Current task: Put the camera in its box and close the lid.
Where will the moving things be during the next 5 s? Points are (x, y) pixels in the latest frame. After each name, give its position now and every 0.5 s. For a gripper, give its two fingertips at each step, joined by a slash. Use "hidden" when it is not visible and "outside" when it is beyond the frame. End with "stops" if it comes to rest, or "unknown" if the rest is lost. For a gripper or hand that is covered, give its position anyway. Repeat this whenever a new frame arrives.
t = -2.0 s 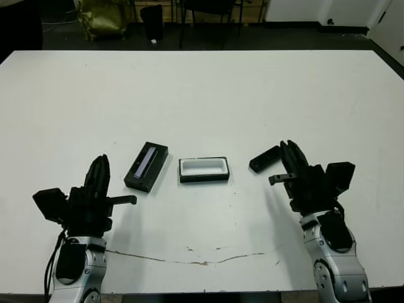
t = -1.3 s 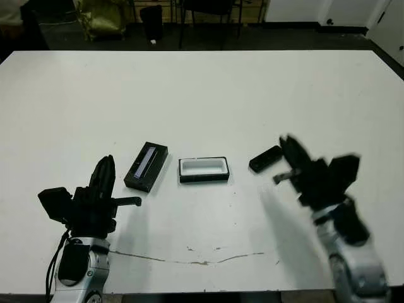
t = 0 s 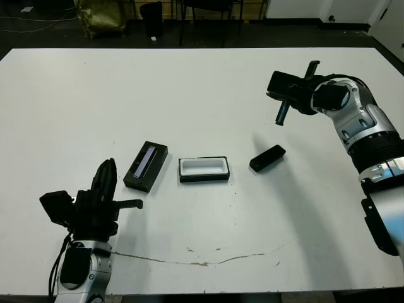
small black camera: (268, 158) (268, 158) (268, 158) (268, 158) (267, 159) (267, 161) (267, 164) (267, 167) (268, 169) (268, 172) (267, 175)
right gripper: (266, 94)/(269, 88) (265, 110)/(267, 104) (266, 125)/(268, 119) (267, 135)/(268, 130) (267, 141)/(269, 136) (269, 146)/(270, 141) (271, 151)/(272, 145) (272, 156)/(273, 150) (277, 162)/(278, 156) (278, 166)/(279, 161) (280, 173)/(280, 168)

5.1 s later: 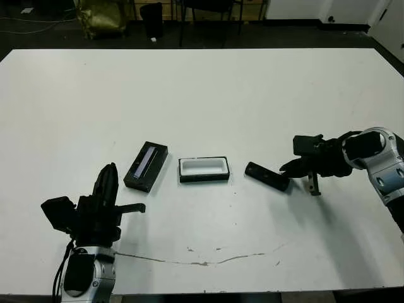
small black camera: (267, 176) (264, 181) (261, 183) stops
right gripper: (281, 175)/(280, 169) (278, 183)/(277, 177) (278, 186)/(278, 179) (295, 145)/(298, 138) (294, 154)/(300, 149) (278, 170)/(296, 158) (260, 186)/(292, 164) (248, 196)/(289, 169) (247, 196)/(286, 171) (247, 199)/(283, 178) (251, 197)/(279, 183)

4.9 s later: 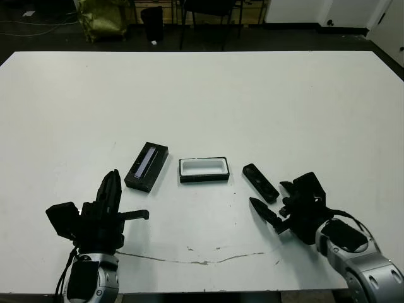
small black camera: (261, 183) (261, 183) (265, 172) (274, 119) (230, 114) (209, 140) (210, 146) (208, 152) (207, 159) (207, 161) (207, 162)
right gripper: (249, 198)/(280, 182) (259, 194)/(275, 187) (264, 184)/(280, 175) (276, 134)/(289, 123) (239, 126)/(245, 109) (222, 146)/(221, 129) (223, 152)/(221, 134) (222, 157)/(219, 140) (220, 163)/(217, 146) (220, 165)/(217, 149) (221, 166)/(218, 150)

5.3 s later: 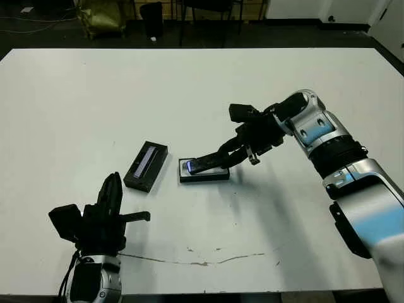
right gripper: (221, 167)/(218, 150) (219, 164)/(217, 148) (217, 162)/(215, 146) (217, 163)/(215, 147) (218, 164)/(216, 148) (218, 166)/(215, 150) (216, 168)/(213, 153) (217, 173)/(210, 153) (220, 182)/(207, 152) (220, 183)/(206, 143) (211, 146)/(216, 103)

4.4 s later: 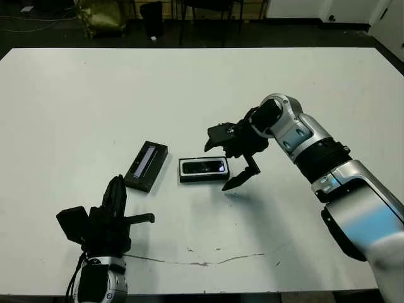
left gripper: (116, 176)/(121, 175) (116, 177)/(121, 175) (114, 174)/(118, 172) (110, 166)/(118, 166) (113, 164)/(134, 166) (115, 162)/(151, 167) (117, 160)/(163, 168) (116, 161)/(161, 171) (117, 166)/(161, 176) (118, 171)/(162, 181) (127, 170)/(155, 178)
right gripper: (222, 190)/(205, 151) (213, 154)/(214, 111) (231, 140)/(246, 108) (279, 157)/(296, 150) (281, 158)/(294, 153) (282, 159)/(292, 155) (283, 160)/(290, 158) (282, 161)/(289, 160) (282, 163)/(288, 160) stops

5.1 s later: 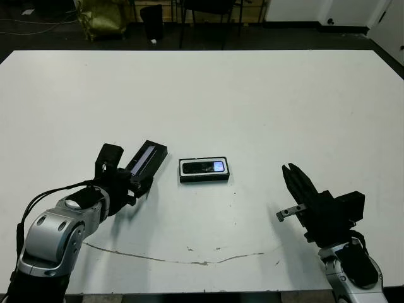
black box lid with purple stripe: (145, 165) (136, 148) (135, 134) (169, 132) (202, 131) (210, 139) (212, 149) (212, 156) (211, 158) (210, 159) (209, 162)
left gripper: (129, 169)/(153, 177) (119, 152)/(144, 161) (118, 137)/(142, 148) (151, 128)/(167, 148) (184, 120)/(193, 148) (193, 125)/(198, 154) (196, 134)/(198, 162) (197, 140)/(198, 167) (196, 142)/(197, 169) (195, 142)/(196, 169) (194, 145)/(195, 172)
right gripper: (283, 165)/(289, 163) (281, 166)/(288, 165) (280, 167)/(286, 166) (280, 169)/(286, 167) (279, 170)/(285, 168) (279, 171)/(285, 169) (278, 172)/(284, 170) stops

